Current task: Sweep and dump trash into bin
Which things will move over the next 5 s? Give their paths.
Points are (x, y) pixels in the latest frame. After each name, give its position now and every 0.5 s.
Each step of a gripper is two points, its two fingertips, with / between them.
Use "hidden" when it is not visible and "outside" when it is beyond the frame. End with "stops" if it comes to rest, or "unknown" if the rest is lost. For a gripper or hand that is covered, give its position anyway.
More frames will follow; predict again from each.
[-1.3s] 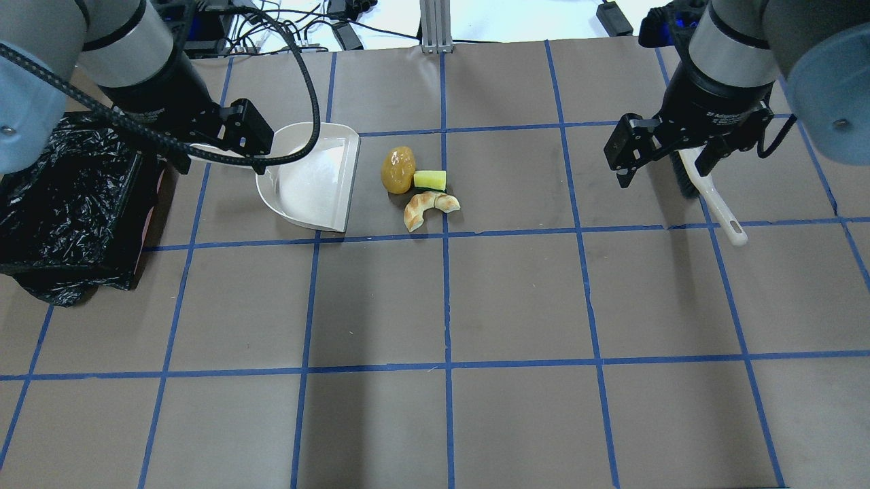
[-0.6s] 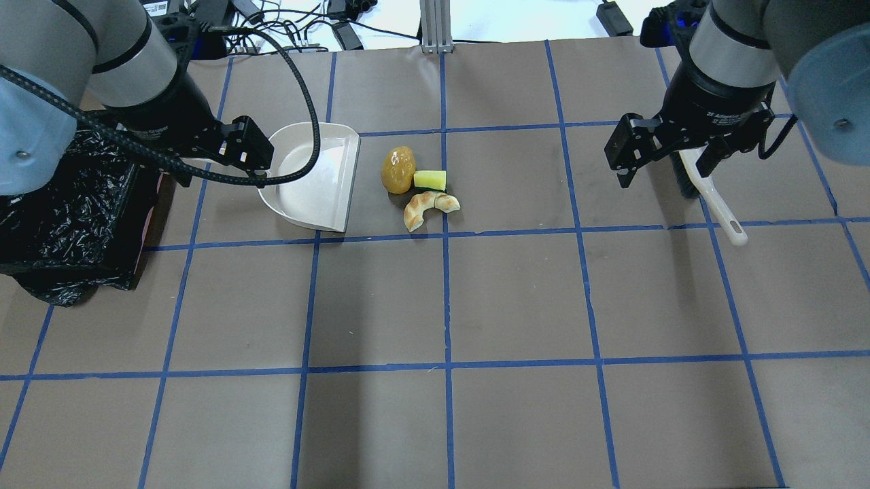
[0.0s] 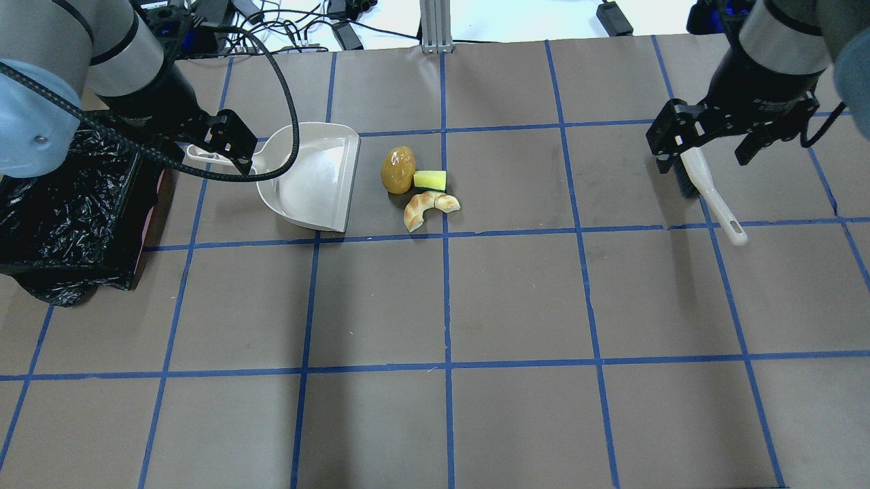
white hand brush with black bristles: (699, 174) (699, 174) (699, 174) (699, 174) (699, 174) (699, 174) (699, 174) (697, 174) (687, 170) (670, 162) (632, 159)
robot's left gripper: (187, 163)/(249, 170) (191, 148)/(232, 177) (202, 142)/(212, 185) (213, 133)/(210, 174) (204, 131)/(196, 171) (204, 139)/(196, 177) (212, 141)/(205, 178) (216, 142)/(209, 179) (223, 143)/(217, 177) (226, 145)/(221, 175) (226, 151)/(222, 172)
robot's right gripper: (661, 169)/(733, 162) (743, 167)/(809, 157) (747, 179)/(805, 169) (721, 205)/(773, 196) (708, 221)/(757, 213) (703, 226)/(748, 220) (704, 229)/(744, 224) (708, 229)/(737, 225) (716, 228)/(729, 227) (704, 217)/(717, 216) (634, 207)/(648, 208)

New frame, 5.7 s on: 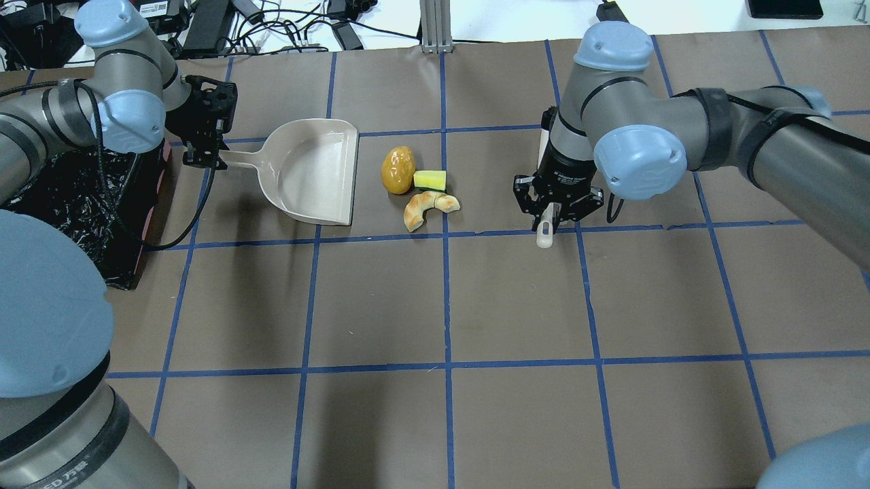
white hand brush with black bristles: (546, 177) (499, 198) (479, 206) (457, 203) (441, 199) (411, 194) (377, 190) (346, 189) (324, 176) (319, 168) (341, 185)
yellow-brown potato: (398, 170) (398, 170) (398, 170) (398, 170) (396, 169) (373, 164) (344, 156) (316, 148) (301, 146) hidden hidden
yellow and green sponge: (430, 179) (430, 179) (430, 179) (430, 179) (424, 176) hidden hidden hidden hidden (334, 168) hidden
croissant: (428, 208) (428, 208) (428, 208) (426, 208) (419, 207) hidden hidden hidden (356, 219) stops
robot's right gripper: (536, 228)/(550, 231) (489, 252)/(504, 254) (470, 260)/(485, 263) (445, 256)/(459, 259) (425, 252)/(439, 255) (395, 247)/(409, 251) (359, 243)/(373, 247) (323, 241)/(337, 246) (293, 226)/(307, 232) (287, 215)/(302, 222) (316, 233)/(330, 239)

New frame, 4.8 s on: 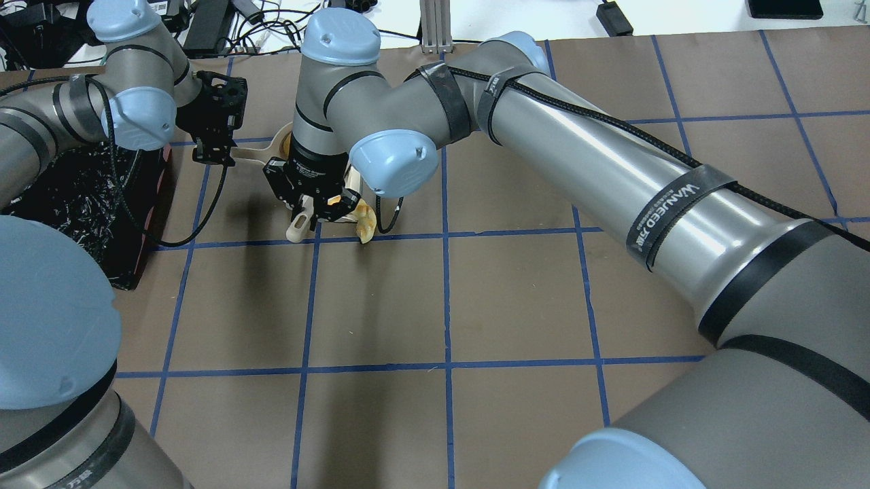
white dustpan: (310, 167) (310, 167) (310, 167) (310, 167) (310, 167) (310, 167) (310, 167) (310, 167) (310, 167) (305, 165) (283, 157)
white hand brush with black bristles: (328, 170) (356, 202) (360, 239) (350, 265) (340, 265) (330, 249) (319, 225) (307, 200) (300, 187) (347, 171) (428, 144)
yellow-brown potato: hidden (303, 143) hidden hidden hidden hidden hidden hidden hidden hidden (275, 132)
yellow and green sponge: hidden hidden hidden hidden hidden hidden hidden hidden (325, 162) (321, 161) (300, 155)
croissant: (357, 219) hidden hidden hidden hidden hidden hidden (324, 201) (317, 197) (312, 194) (291, 187)
robot's left gripper: (235, 152)/(232, 166) (236, 153)/(233, 166) (235, 153)/(233, 167) (235, 153)/(233, 167) (235, 153)/(233, 167) (235, 153)/(233, 167) (235, 153)/(233, 167) (235, 153)/(233, 167) (235, 153)/(233, 166) (232, 152)/(229, 166) (208, 146)/(207, 160)
robot's right gripper: (298, 221)/(313, 227) (329, 249)/(342, 255) (326, 281)/(338, 290) (310, 306)/(322, 315) (301, 305)/(312, 314) (284, 284)/(296, 294) (267, 256)/(279, 266) (246, 233)/(258, 244) (235, 218)/(247, 230) (264, 209)/(276, 221) (383, 186)/(397, 194)

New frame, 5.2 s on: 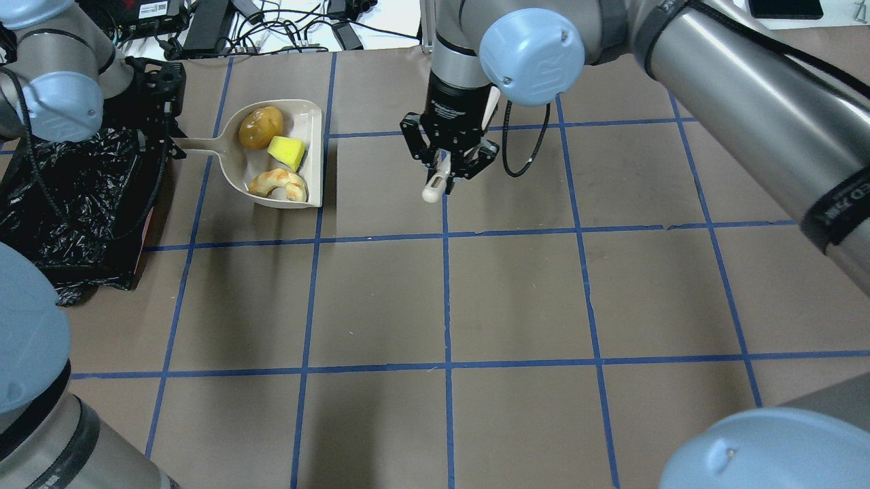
white dustpan: (268, 152) (203, 134) (131, 143) (58, 155) (13, 195) (1, 218) stops
white hand brush with black bristles: (469, 130) (570, 123) (636, 133) (698, 146) (695, 158) (694, 159) (694, 160) (693, 163) (693, 163) (693, 167) (693, 172)
yellow-brown potato: (260, 128) (192, 108) (117, 118) (42, 132) (6, 166) (0, 184) (0, 185) (3, 183) (18, 188) stops
yellow and green sponge: (285, 151) (222, 133) (152, 141) (81, 153) (30, 190) (13, 213) (11, 217) (15, 223) (35, 224) stops
croissant: (277, 183) (215, 166) (148, 175) (79, 188) (29, 224) (10, 245) (5, 252) (1, 261) (0, 256) (0, 245) (0, 234)
robot's left gripper: (186, 144)/(184, 158) (108, 125)/(106, 141) (14, 135)/(14, 151) outside outside outside outside outside outside outside outside
robot's right gripper: (431, 185)/(446, 191) (559, 183)/(575, 185) (663, 185)/(679, 186) (713, 199)/(729, 199) (710, 213)/(725, 212) (709, 212)/(724, 211) (708, 213)/(723, 212) (706, 214)/(720, 214) (706, 214)/(720, 213) (702, 209)/(727, 208) (706, 186)/(761, 183)

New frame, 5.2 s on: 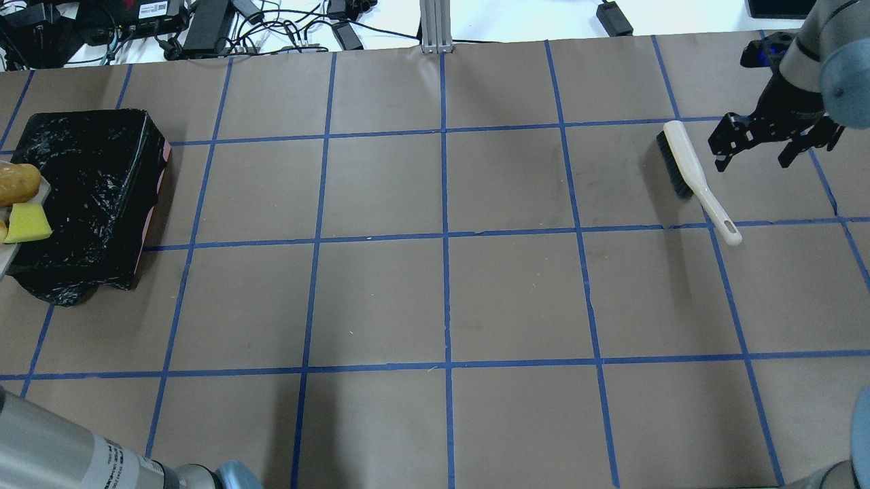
white dustpan: (3, 223) (2, 213) (2, 201) (3, 192) (8, 181) (46, 143) (146, 138) (249, 134) (286, 141) (295, 151) (305, 162)
yellow-brown potato: (12, 183) (18, 176) (64, 180) (118, 192) stops
yellow and green sponge: (27, 223) (38, 217) (67, 229) stops
croissant: (0, 230) (17, 223) (88, 231) stops
robot's left gripper: outside outside outside outside outside outside (55, 72)/(49, 90) (173, 107)/(170, 122) (218, 129)/(215, 143) (227, 136)/(224, 149) (231, 146)/(228, 159)
robot's right gripper: (720, 168)/(779, 165) (740, 122)/(811, 116) (650, 112)/(719, 101) (592, 118)/(657, 110) (603, 128)/(668, 117) stops

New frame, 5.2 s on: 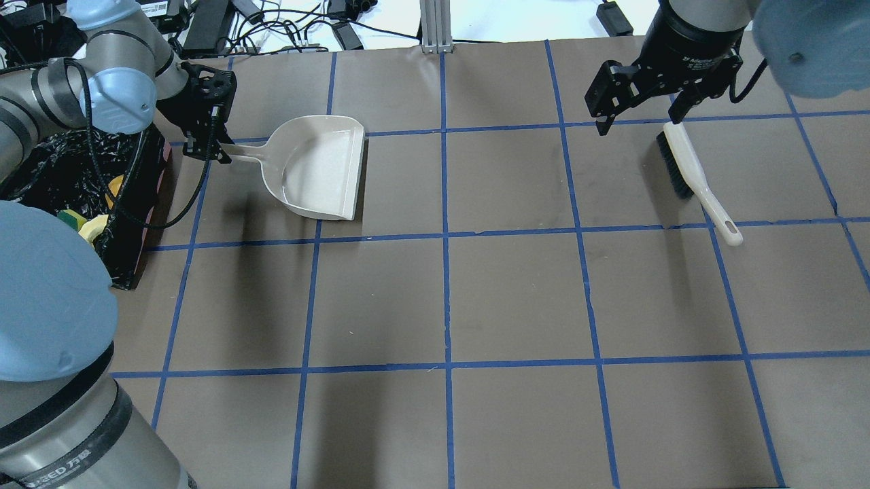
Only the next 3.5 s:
robot's left gripper: (232, 150)/(229, 163) (231, 148)/(227, 164) (206, 109)/(202, 145) (171, 85)/(186, 122) (184, 95)/(230, 113) (175, 128)/(241, 123) (175, 142)/(243, 132) (173, 141)/(241, 132)

